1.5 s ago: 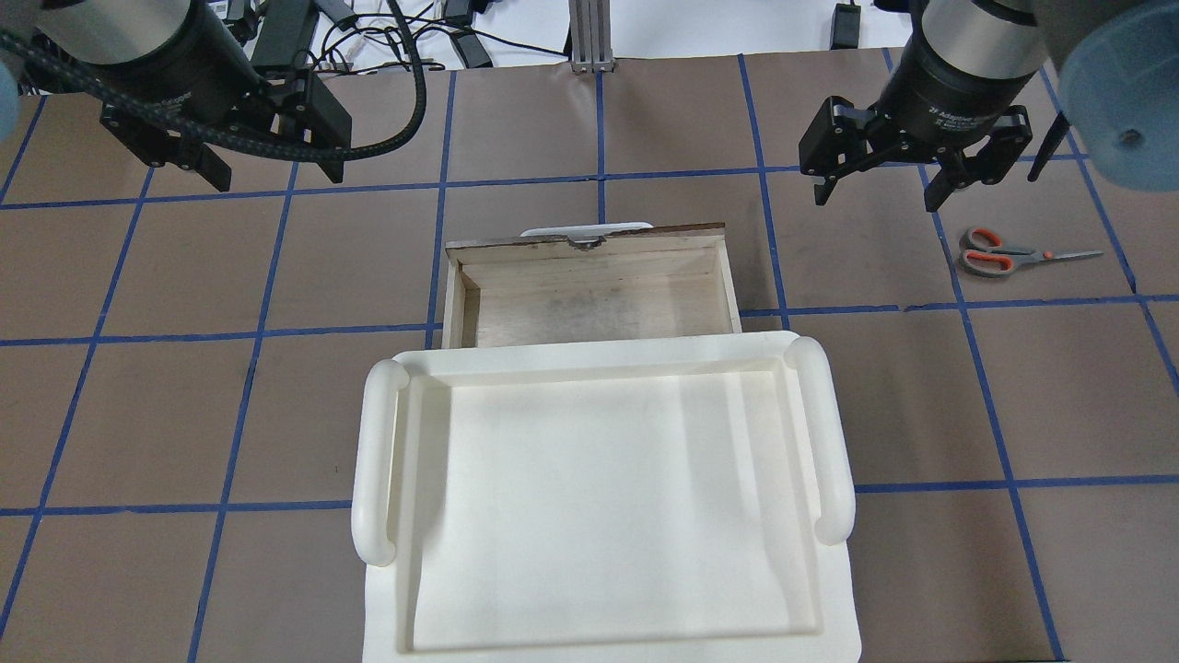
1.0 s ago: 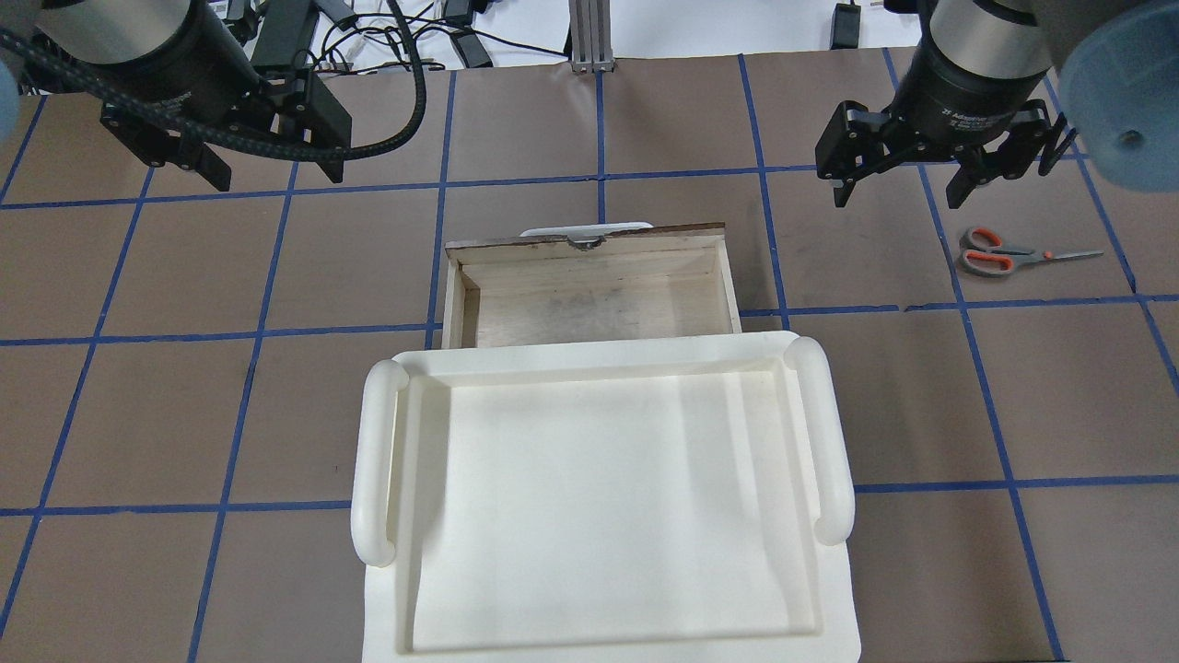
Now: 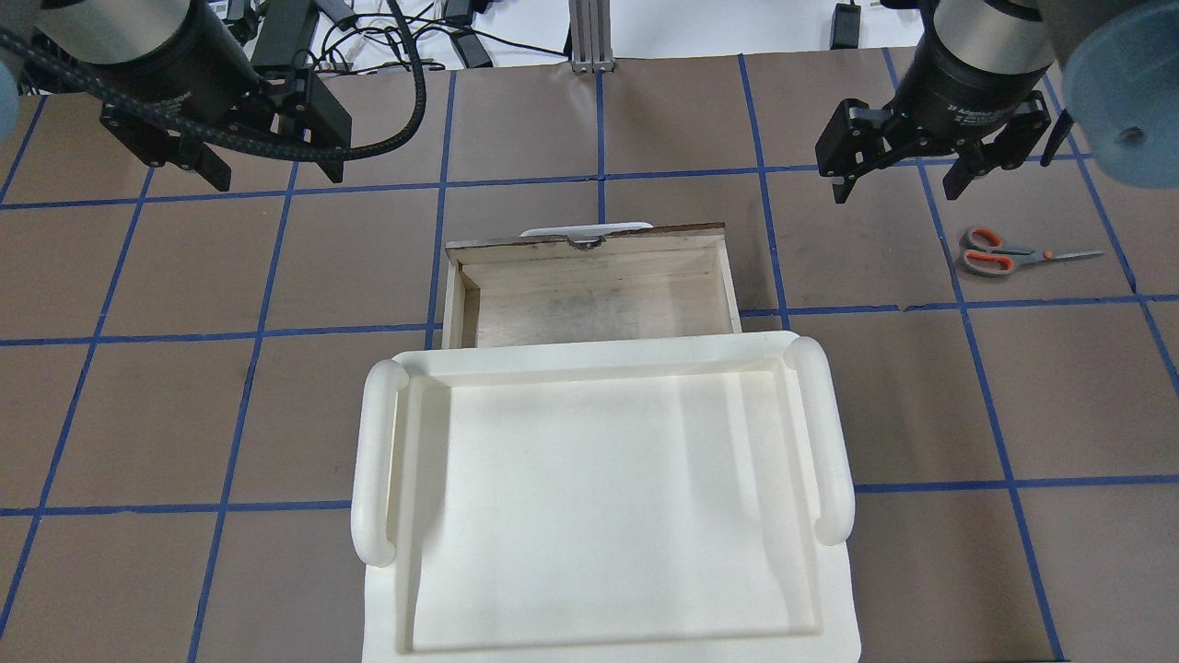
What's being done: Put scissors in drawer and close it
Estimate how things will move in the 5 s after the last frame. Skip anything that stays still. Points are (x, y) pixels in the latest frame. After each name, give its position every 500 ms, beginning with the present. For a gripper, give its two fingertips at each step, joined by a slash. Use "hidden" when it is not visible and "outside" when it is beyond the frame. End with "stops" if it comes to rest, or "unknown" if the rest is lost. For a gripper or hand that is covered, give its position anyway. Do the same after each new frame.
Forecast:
robot's right gripper: (842, 194)/(944, 191) (905, 183)/(1001, 163) (1022, 184)/(1088, 138) (1108, 208)/(1131, 146) (1097, 223)/(1106, 163) (1071, 252)/(1056, 196) (1054, 267)/(1031, 214) (1048, 272)/(1024, 222) (1044, 275)/(1021, 227) (1043, 277)/(1022, 234) (1045, 263)/(1036, 248)

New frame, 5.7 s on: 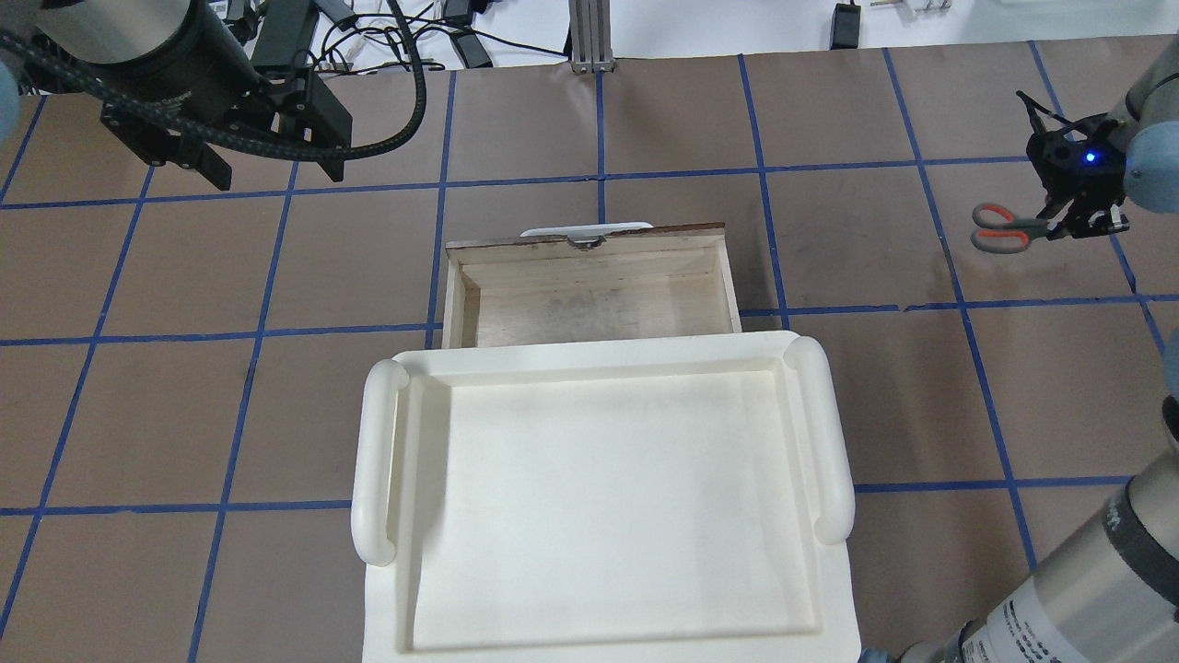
orange and gray scissors: (1037, 228) (948, 212) (859, 195) (771, 193) (687, 241) (604, 288) (556, 316) stops
robot's right gripper: (1057, 234)/(1048, 217) (1035, 179)/(1025, 161) (903, 165)/(894, 146) (773, 206)/(764, 187) (677, 259)/(671, 239) (608, 307)/(604, 287) (580, 327)/(577, 307) (578, 332)/(576, 312) (571, 337)/(573, 288) (565, 287)/(597, 221) (624, 217)/(692, 174)

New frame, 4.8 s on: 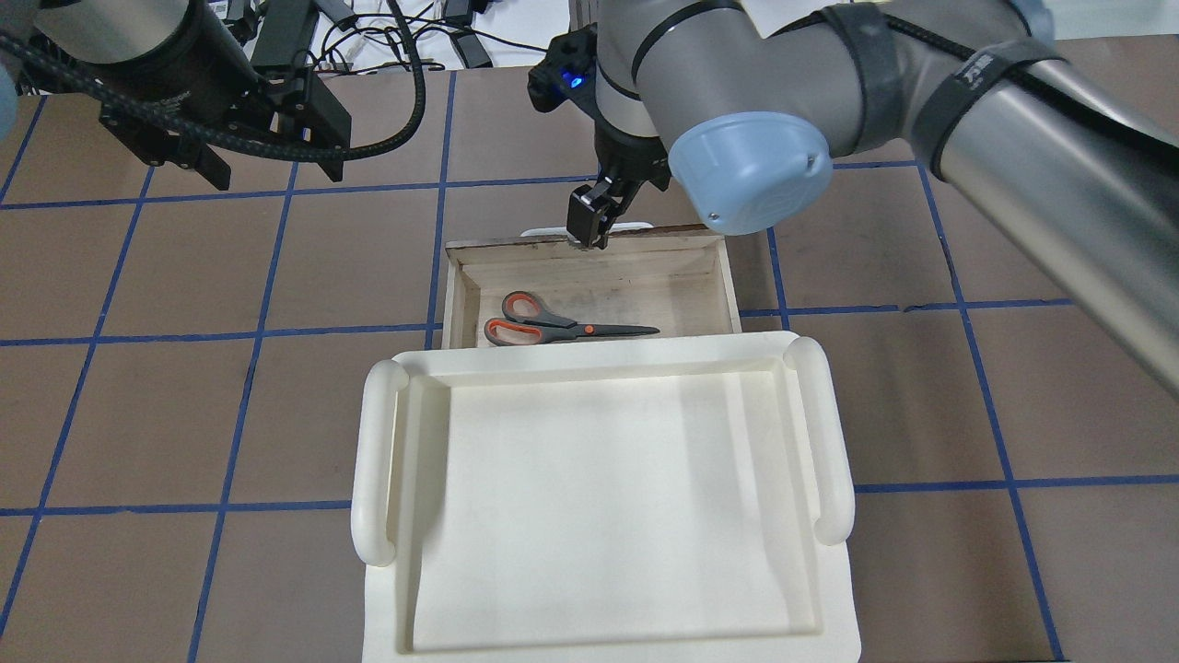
wooden drawer with white handle: (589, 293) (589, 293) (589, 293) (589, 293) (589, 293) (589, 293) (589, 293) (589, 309) (589, 353) (591, 392) hidden
robot's left gripper: (231, 181)/(335, 172) (237, 184)/(339, 174) (302, 172)/(395, 155) (414, 155)/(497, 140) (492, 156)/(566, 146) (523, 180)/(590, 174) (541, 208)/(606, 203) (535, 244)/(604, 238) (536, 290)/(608, 283) (526, 355)/(602, 349) (525, 355)/(602, 348)
robot's right gripper: (601, 239)/(658, 187) (685, 180)/(767, 158) (780, 170)/(870, 166) (794, 165)/(886, 164) (801, 155)/(897, 159) stops

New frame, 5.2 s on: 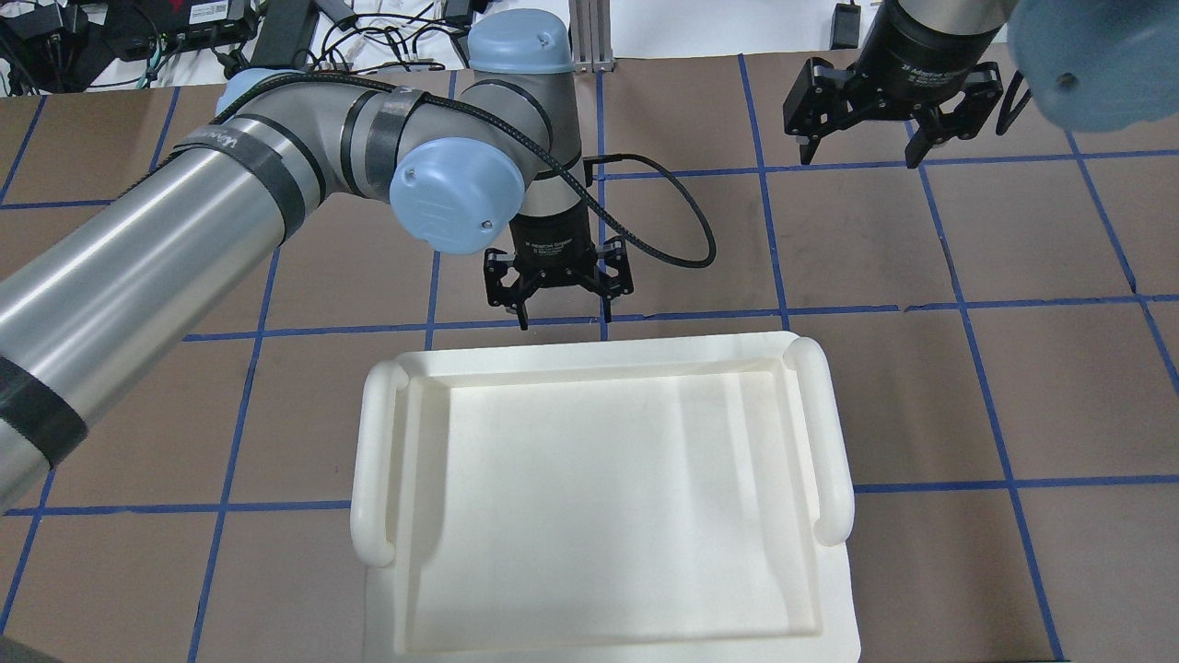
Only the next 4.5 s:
robot's left gripper: (526, 321)/(602, 313) (490, 226)/(575, 220) (412, 201)/(513, 196) (348, 218)/(455, 210) (344, 218)/(450, 209) (340, 218)/(447, 209) (346, 220)/(453, 211) (349, 218)/(453, 214) (356, 223)/(457, 218) (358, 224)/(457, 218)
robot's right gripper: (808, 156)/(905, 160) (808, 155)/(905, 159) (809, 155)/(906, 159) (812, 156)/(909, 160) (827, 157)/(926, 158) (831, 157)/(931, 157) (810, 163)/(907, 165) (807, 169)/(904, 172) stops

